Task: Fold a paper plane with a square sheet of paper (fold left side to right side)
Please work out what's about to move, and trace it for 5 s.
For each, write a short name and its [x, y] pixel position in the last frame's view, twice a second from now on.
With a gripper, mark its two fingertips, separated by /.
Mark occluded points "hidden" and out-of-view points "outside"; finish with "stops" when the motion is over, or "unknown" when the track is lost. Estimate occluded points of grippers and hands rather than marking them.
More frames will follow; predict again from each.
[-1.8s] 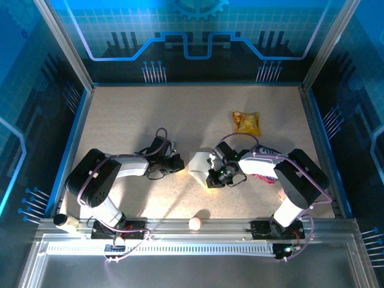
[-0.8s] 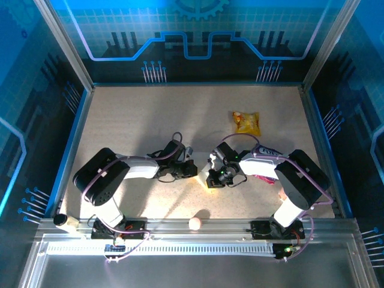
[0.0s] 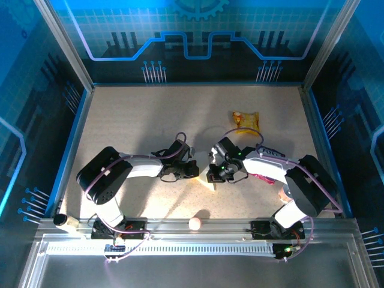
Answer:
white folded paper: [203, 169] [203, 169] [203, 169] [203, 169] [201, 169] [199, 169] [199, 168] [200, 166] [201, 167] [199, 167] [196, 166]
robot's left gripper: [198, 175]/[198, 175] [198, 175]/[198, 175] [197, 175]/[198, 174] [197, 174]/[198, 174] [195, 175]/[197, 175] [182, 163]/[190, 161] [172, 170]/[182, 165] [179, 164]/[188, 159] [191, 159]/[195, 157] [195, 154]/[196, 154] [194, 152]/[194, 152]
robot's right gripper: [209, 181]/[209, 181] [203, 183]/[204, 183] [201, 182]/[201, 182] [205, 186]/[205, 186] [214, 188]/[215, 189] [207, 176]/[215, 175] [205, 173]/[206, 173] [207, 168]/[208, 167] [209, 168]/[209, 168] [214, 168]/[223, 166] [204, 184]/[215, 177]

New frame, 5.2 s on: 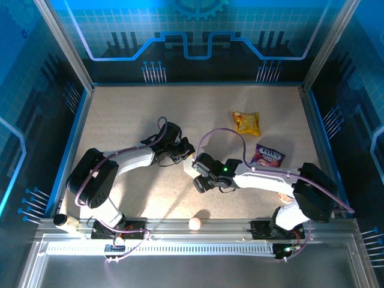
white folded paper: [194, 166] [192, 166] [190, 167] [188, 168] [188, 168] [187, 167] [186, 166] [187, 164] [188, 164] [192, 163] [196, 161]
robot's left gripper: [194, 152]/[194, 152] [193, 151]/[193, 151] [193, 152]/[193, 151] [172, 148]/[179, 142] [160, 165]/[166, 159] [166, 169]/[171, 164] [172, 166]/[177, 160] [180, 164]/[186, 159] [183, 163]/[189, 159] [185, 162]/[192, 158] [195, 161]/[202, 158]
robot's right gripper: [199, 183]/[211, 176] [197, 180]/[206, 174] [201, 178]/[204, 176] [203, 176]/[203, 176] [201, 176]/[202, 176] [199, 177]/[199, 176] [193, 175]/[193, 175] [191, 174]/[192, 174] [191, 174]/[192, 174] [193, 170]/[197, 170] [209, 165]/[213, 166]

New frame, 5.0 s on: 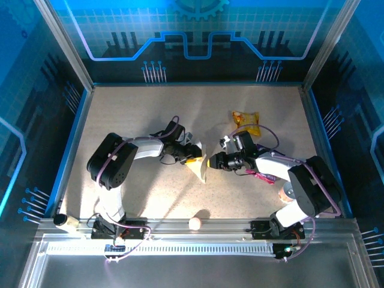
robot's right gripper: [208, 164]/[213, 165] [205, 158]/[209, 160] [204, 158]/[208, 160] stops

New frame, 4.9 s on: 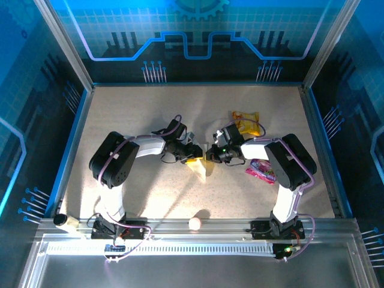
robot's left gripper: [196, 161]/[202, 158] [195, 160]/[203, 157] [195, 152]/[199, 151] [201, 156]/[202, 155] [199, 160]/[199, 160] stops
robot's right gripper: [206, 159]/[206, 159] [206, 159]/[206, 159] [206, 159]/[206, 159] [206, 159]/[206, 159] [205, 159]/[205, 159] [205, 159]/[205, 159] [204, 155]/[208, 155] [204, 167]/[204, 167] [200, 172]/[200, 172] [202, 176]/[202, 176] [203, 178]/[203, 178]

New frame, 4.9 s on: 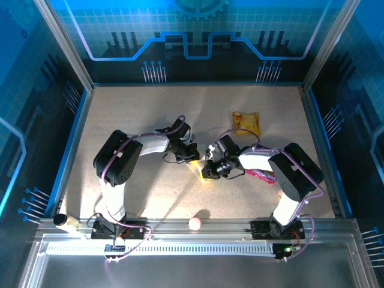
robot's right gripper: [202, 178]/[202, 178] [203, 179]/[204, 179] [203, 180]/[204, 180] [199, 173]/[199, 173] [200, 175]/[200, 175] [201, 176]/[201, 176] [203, 179]/[203, 179] [202, 178]/[202, 178] [203, 181]/[203, 181] [206, 182]/[207, 182] [200, 168]/[200, 168]

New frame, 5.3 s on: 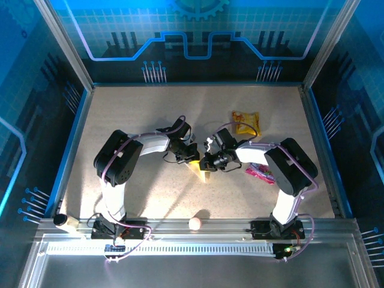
robot's left gripper: [198, 161]/[198, 161] [198, 161]/[198, 161] [197, 161]/[198, 160] [195, 155]/[196, 155] [192, 149]/[193, 149] [184, 132]/[184, 131] [193, 145]/[194, 145] [198, 152]/[199, 152] stops

